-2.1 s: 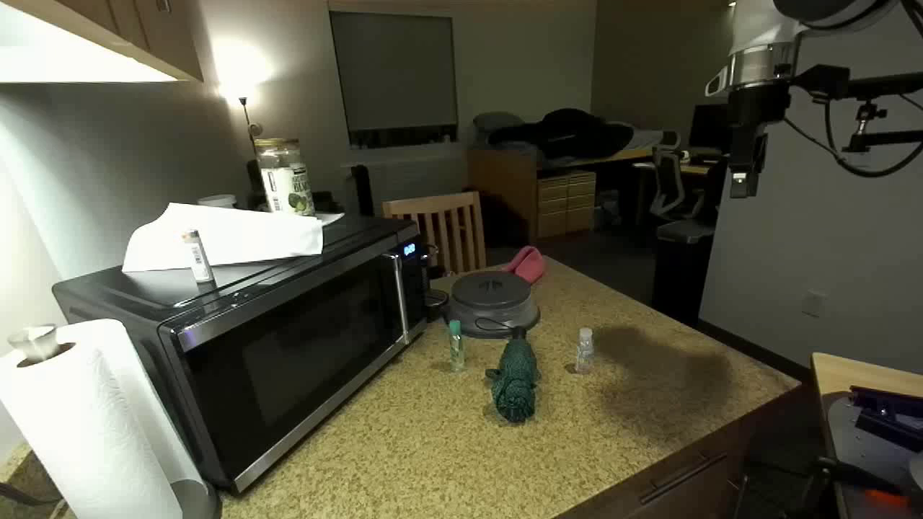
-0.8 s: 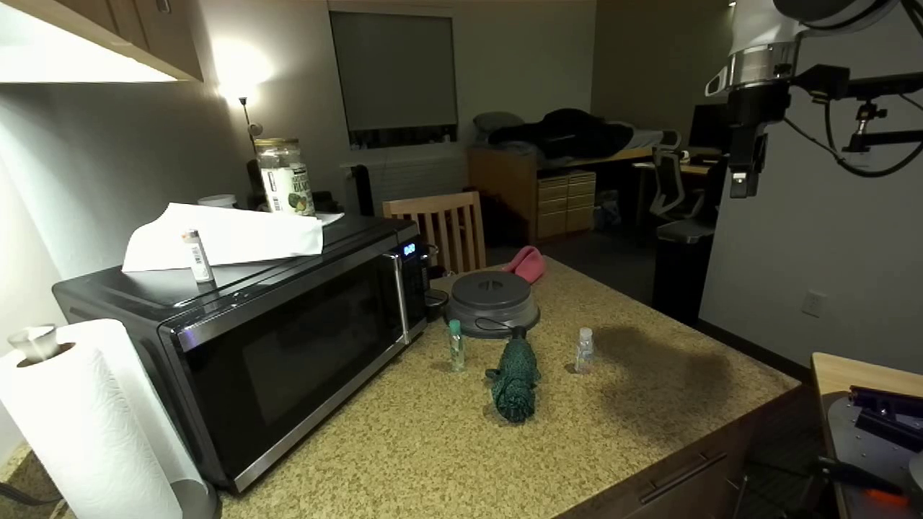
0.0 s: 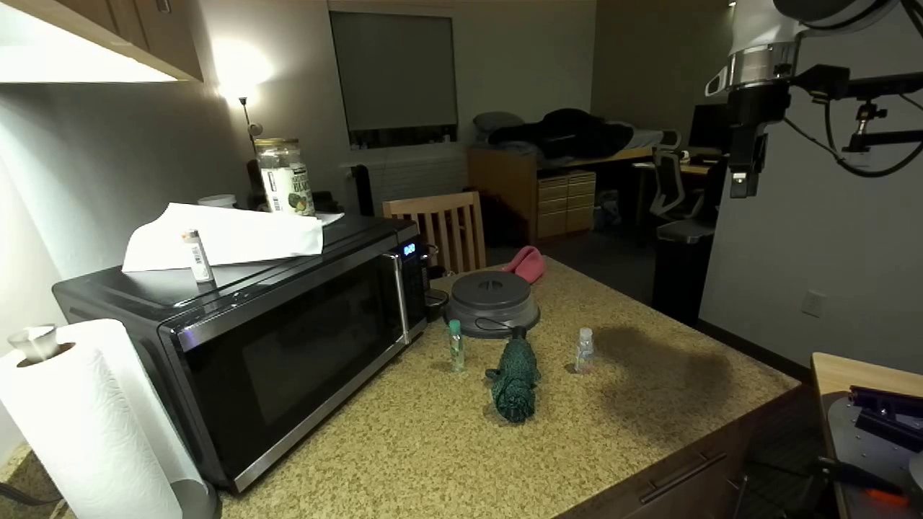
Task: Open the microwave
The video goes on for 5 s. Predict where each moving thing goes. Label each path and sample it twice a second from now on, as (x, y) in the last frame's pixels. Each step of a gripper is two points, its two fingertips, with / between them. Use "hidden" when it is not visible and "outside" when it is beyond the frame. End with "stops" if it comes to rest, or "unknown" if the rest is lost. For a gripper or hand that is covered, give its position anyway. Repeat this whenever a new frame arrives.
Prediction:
gripper: (749, 196)/(739, 199) (745, 193)/(735, 197) (694, 185)/(682, 191) (637, 191)/(623, 198) (607, 197)/(594, 206) (583, 205)/(571, 216) (560, 204)/(551, 216) (560, 203)/(553, 215) (560, 203)/(552, 215) (541, 206)/(534, 218) (490, 223)/(482, 236)

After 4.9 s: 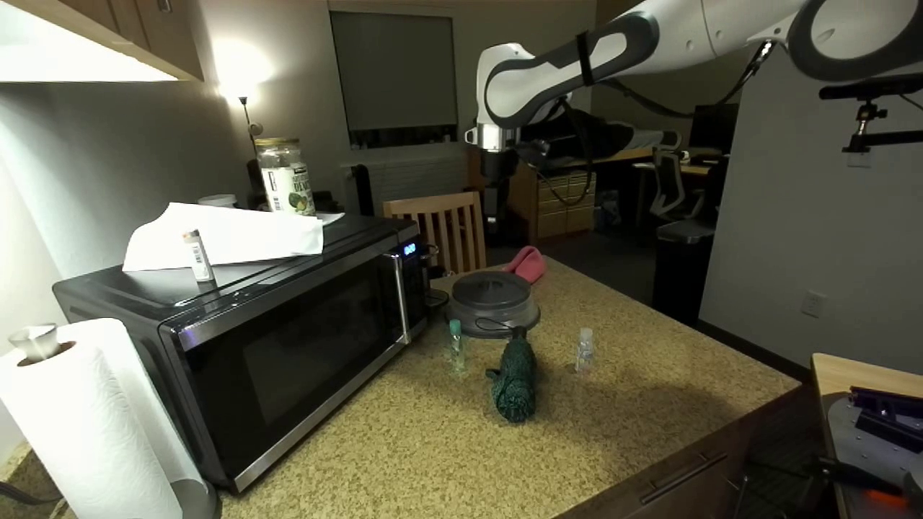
gripper: (501, 218)/(493, 232) (474, 231)/(466, 244) (462, 236)/(454, 250) (458, 238)/(452, 253) (455, 245)/(451, 261) (464, 250)/(463, 265) (463, 249)/(465, 264) (448, 240)/(448, 256) (432, 246)/(432, 265) (429, 246)/(427, 265) (426, 240)/(422, 261)

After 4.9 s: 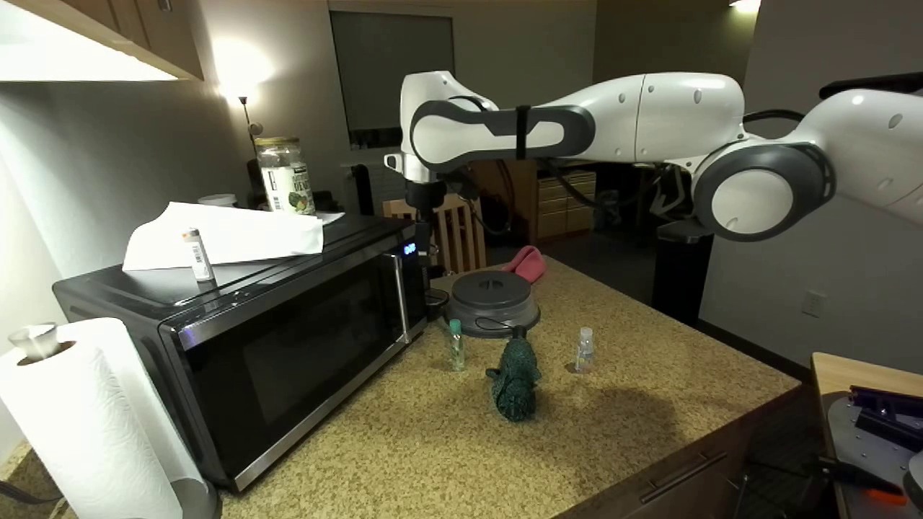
gripper: (426, 243)/(423, 263) (426, 239)/(422, 260) (426, 240)/(421, 261) (418, 250)/(414, 271) (407, 266)/(404, 288) (408, 265)/(405, 288) (408, 267)/(404, 288) (409, 272)/(407, 282) (407, 278)/(407, 279) (408, 277)/(407, 280) (409, 278)/(407, 288)

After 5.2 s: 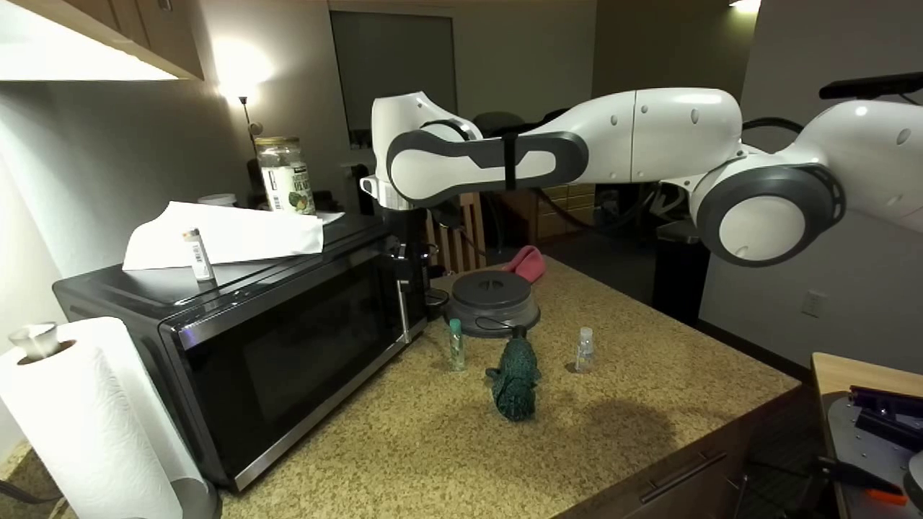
gripper: (410, 274)/(407, 289) (411, 265)/(402, 290) (403, 256)/(391, 282) (403, 257)/(392, 281) (399, 264)/(394, 276) stops

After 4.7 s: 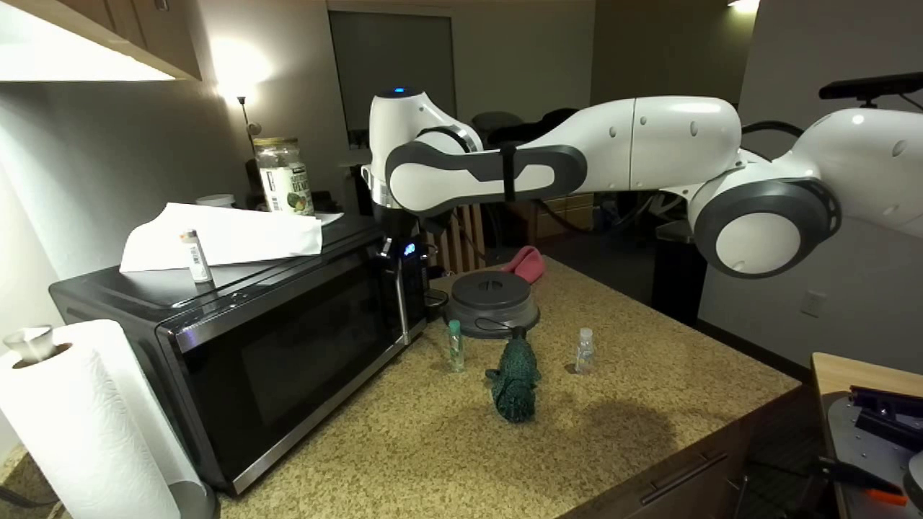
gripper: (398, 268)/(393, 277) (398, 268)/(393, 277) (398, 268)/(393, 277) (398, 268)/(393, 277) (399, 270)/(392, 292) (401, 270)/(396, 290) (402, 272)/(400, 283) (403, 275)/(400, 284) (411, 316)/(409, 325) (413, 342)/(412, 360) (412, 339)/(411, 360)

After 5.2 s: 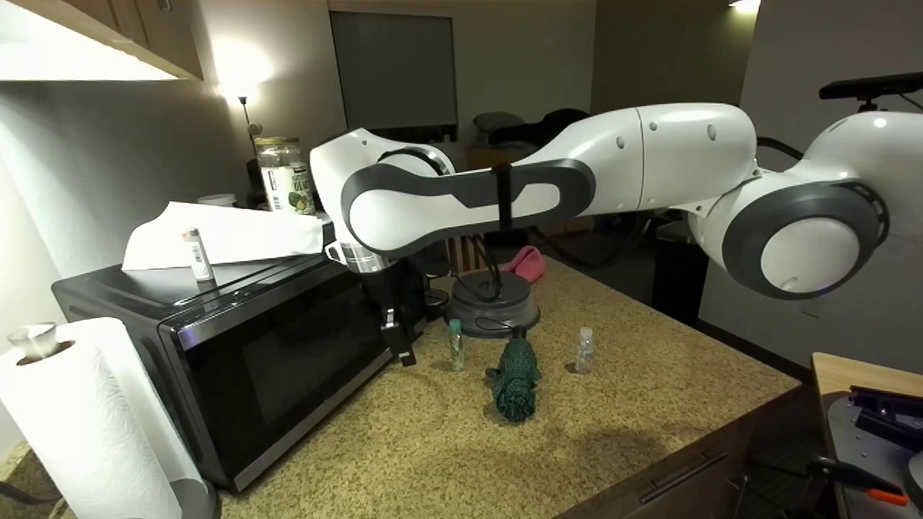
gripper: (412, 338)/(411, 361) (414, 342)/(407, 375) (417, 338)/(405, 371) (427, 309)/(419, 336) (441, 290)/(434, 316) (465, 267)/(459, 293) (447, 257)/(439, 282) (422, 273)/(418, 299) stops

